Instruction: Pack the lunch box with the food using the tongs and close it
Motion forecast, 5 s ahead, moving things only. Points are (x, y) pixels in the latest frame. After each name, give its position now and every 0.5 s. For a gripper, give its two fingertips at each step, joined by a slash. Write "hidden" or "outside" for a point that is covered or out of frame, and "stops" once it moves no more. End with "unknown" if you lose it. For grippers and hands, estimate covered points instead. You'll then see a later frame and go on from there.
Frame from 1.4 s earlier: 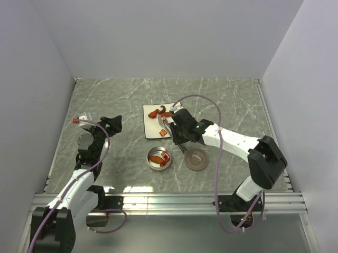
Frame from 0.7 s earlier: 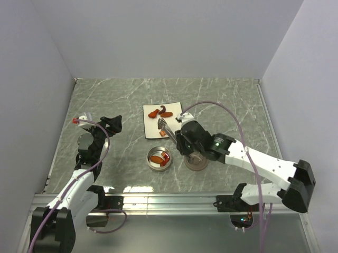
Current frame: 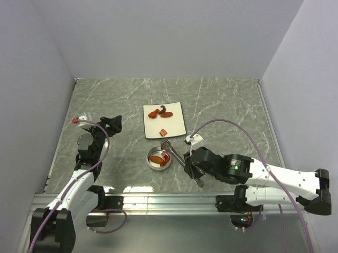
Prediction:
metal tongs: (182, 163) (181, 163) (181, 163) (181, 154) (181, 140) (181, 127) (180, 122) (180, 123) (176, 128) (175, 131) (175, 130)
small orange sausage: (164, 145) (163, 150) (162, 155) stops
robot's right gripper: (185, 169)/(188, 167) (183, 172)/(187, 169) (182, 171)/(188, 167) (180, 164)/(187, 159) (183, 144)/(191, 141) (180, 131)/(188, 128) (182, 127)/(188, 124) (180, 128)/(186, 125) (176, 133)/(182, 130) (178, 138)/(182, 135) (178, 136)/(181, 133)

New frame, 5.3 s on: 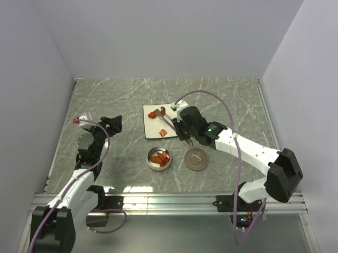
metal tongs: (175, 128) (176, 139) (181, 154) (183, 164) (182, 168) (182, 167) (183, 161) (183, 148) (178, 131) (170, 122) (168, 122)
oblong orange-brown meat piece: (160, 113) (157, 124) (159, 137) (161, 149) (161, 154) stops
robot's right gripper: (177, 133)/(181, 130) (177, 145)/(180, 142) (184, 160)/(188, 157) (187, 171)/(191, 168) (185, 174)/(189, 170) (184, 172)/(189, 168) (185, 167)/(191, 162) (184, 151)/(193, 147) (177, 134)/(186, 131) (169, 126)/(177, 124) (168, 125)/(175, 123)

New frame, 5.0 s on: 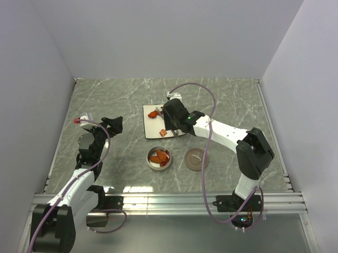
metal tongs: (168, 122) (171, 125) (174, 126) (175, 126) (172, 125) (172, 126) (174, 129) (178, 145) (180, 163) (180, 170) (179, 172)
dark curved octopus tentacle: (162, 111) (162, 110) (163, 110) (164, 110) (163, 110) hidden (163, 113) (160, 126) (158, 145) (157, 153) (156, 155)
robot's right gripper: (167, 125)/(175, 123) (170, 128)/(178, 127) (175, 130)/(183, 128) (173, 131)/(181, 129) (172, 129)/(177, 128) (173, 130)/(176, 129) (175, 128)/(179, 127) (180, 153)/(183, 151) (182, 170)/(186, 167) (182, 178)/(186, 175) (182, 177)/(185, 175)

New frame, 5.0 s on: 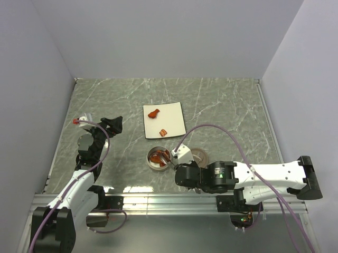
metal tongs: (179, 172) (182, 171) (181, 168) (179, 159) (170, 143) (161, 129) (159, 124) (158, 124) (159, 126) (160, 129) (166, 127)
red chicken drumstick: (153, 114) (153, 114) (153, 114) (153, 114) (153, 114) (153, 114) (153, 114) (153, 114) hidden hidden (162, 119)
robot's right gripper: (182, 177)/(185, 175) (181, 175)/(186, 171) (179, 171)/(185, 167) (178, 164)/(185, 159) (170, 145)/(178, 141) (159, 132)/(166, 129) (156, 129)/(164, 127) (158, 128)/(166, 127) (158, 130)/(165, 129) (161, 132)/(166, 131) (166, 129)/(171, 128)

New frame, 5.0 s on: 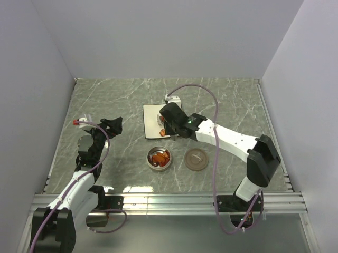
metal tongs: (167, 126) (168, 139) (172, 155) (177, 163) (179, 165) (178, 165) (177, 168) (173, 169) (170, 167) (167, 165) (170, 163)
oblong orange-brown meat piece: (161, 157) (161, 157) (161, 157) (161, 157) (160, 158) (158, 159) (156, 160) stops
red chicken drumstick: (162, 119) (158, 129) (158, 143) (163, 151) (165, 154) (165, 155) (163, 156) (160, 158) stops
robot's right gripper: (167, 129)/(172, 128) (170, 138)/(174, 137) (174, 158)/(178, 156) (180, 167)/(184, 164) (181, 168)/(186, 165) (180, 168)/(187, 164) (177, 172)/(182, 168) (174, 172)/(179, 168) (170, 170)/(176, 166) (168, 170)/(173, 166) (171, 167)/(177, 163)

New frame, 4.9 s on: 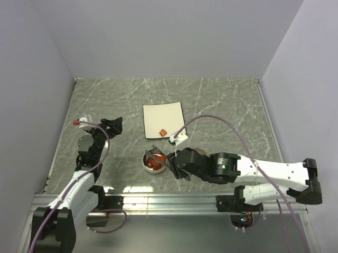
metal tongs: (169, 163) (176, 164) (181, 155) (179, 145) (174, 143) (172, 142) (171, 141) (168, 140) (169, 139) (170, 144) (170, 161)
small striped meat cube: (163, 133) (163, 133) (163, 133) (163, 133) (160, 133) (158, 132) (157, 132) (157, 132) (159, 130) (156, 134) (151, 149)
robot's right gripper: (170, 168)/(176, 163) (177, 167)/(183, 164) (180, 159)/(187, 156) (177, 146)/(184, 143) (174, 145)/(180, 142) (172, 147)/(178, 144) (171, 145)/(177, 142) (169, 143)/(175, 141) (170, 143)/(174, 142) (174, 139)/(178, 137) (174, 166)/(177, 164)

